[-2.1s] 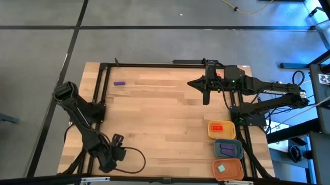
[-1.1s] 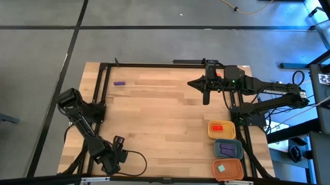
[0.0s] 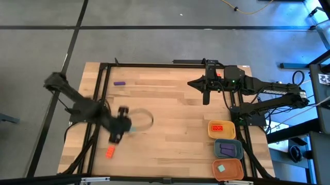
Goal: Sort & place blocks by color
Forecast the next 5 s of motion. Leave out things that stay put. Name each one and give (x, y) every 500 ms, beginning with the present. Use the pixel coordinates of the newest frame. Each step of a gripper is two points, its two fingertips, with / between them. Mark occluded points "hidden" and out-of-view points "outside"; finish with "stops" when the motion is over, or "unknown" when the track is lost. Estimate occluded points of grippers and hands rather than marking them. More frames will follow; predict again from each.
long teal block: (131, 129) (144, 85) (160, 79) (164, 84) (169, 89) (171, 90) stops
robot's left gripper: (131, 126)/(130, 131) (142, 79)/(143, 84) (159, 77)/(159, 81) (167, 84)/(168, 88) (168, 87)/(168, 92) (170, 88)/(170, 93) (170, 89)/(170, 94) (170, 89)/(170, 94) (170, 89)/(170, 94) (170, 88)/(170, 93) (170, 85)/(170, 95)
robot's right gripper: (188, 84)/(188, 84) (188, 84)/(188, 84) (188, 85)/(188, 85) (188, 91)/(188, 91) (187, 90)/(187, 90) (183, 92)/(183, 92) (182, 92)/(182, 90) (178, 97)/(178, 86) (173, 95)/(173, 84) (173, 93)/(173, 88) (173, 93)/(173, 88)

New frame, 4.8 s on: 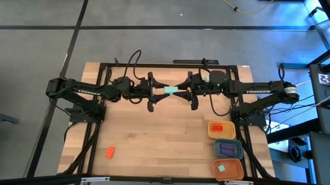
long teal block: (171, 90) (174, 89) (200, 84) (210, 83) (217, 101) (236, 135) (239, 154) hidden hidden hidden hidden
robot's left gripper: (170, 86)/(170, 94) (166, 85)/(166, 95) (151, 80)/(152, 90) (151, 88)/(151, 91) (151, 90)/(151, 90) (151, 90)/(151, 90) (150, 88)/(150, 88) (148, 85)/(148, 85) (146, 83)/(146, 83) stops
robot's right gripper: (173, 93)/(173, 89) (176, 91)/(176, 87) (205, 88)/(205, 83) (212, 86)/(212, 81) (209, 103)/(209, 99) (241, 135)/(241, 131) (242, 156)/(244, 152) (233, 172)/(233, 166) stops

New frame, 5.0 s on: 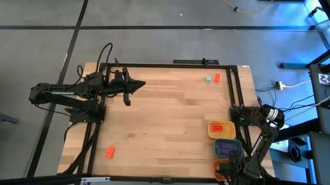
robot's right gripper: (233, 172)/(233, 166) (231, 173)/(231, 164) (232, 176)/(231, 166) (237, 170)/(235, 159) (206, 126)/(209, 118) (185, 102)/(186, 95) (186, 94)/(186, 87) (186, 92)/(186, 91) (186, 91)/(186, 91) (186, 91)/(186, 91) (187, 79)/(189, 77)

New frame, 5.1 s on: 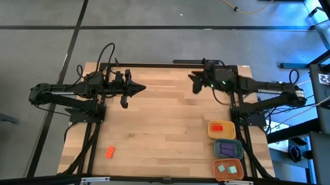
teal cube: hidden hidden hidden (208, 79) (208, 79) (208, 79) (208, 79) hidden hidden (192, 69) (194, 93)
robot's right gripper: (188, 75)/(192, 72) (200, 64)/(211, 60) (204, 74)/(214, 72) (202, 79)/(212, 78) (202, 82)/(211, 81) (203, 82)/(208, 81) (204, 81)/(208, 81) (204, 58)/(208, 57) (205, 52)/(209, 51) (187, 74)/(188, 70) (189, 93)/(189, 87)

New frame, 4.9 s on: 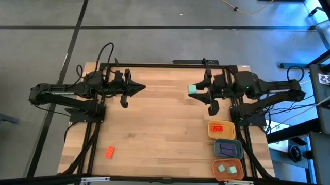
teal cube: (192, 89) (200, 105) (207, 121) hidden hidden hidden hidden hidden hidden hidden hidden
robot's right gripper: (189, 94)/(188, 88) (189, 92)/(188, 86) (207, 127)/(206, 123) (227, 160)/(228, 156) outside/(228, 182) (225, 177)/(225, 172) (222, 175)/(222, 170) stops

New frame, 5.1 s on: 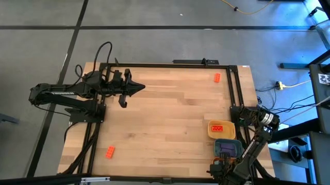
robot's right gripper: (221, 174)/(221, 168) (221, 173)/(221, 168) (221, 175)/(221, 166) (223, 176)/(222, 167) (229, 172)/(228, 162) (229, 152)/(229, 143) (203, 134)/(204, 125) (174, 99)/(176, 90) (174, 84)/(175, 76) (174, 84)/(175, 81) (174, 83)/(174, 83)

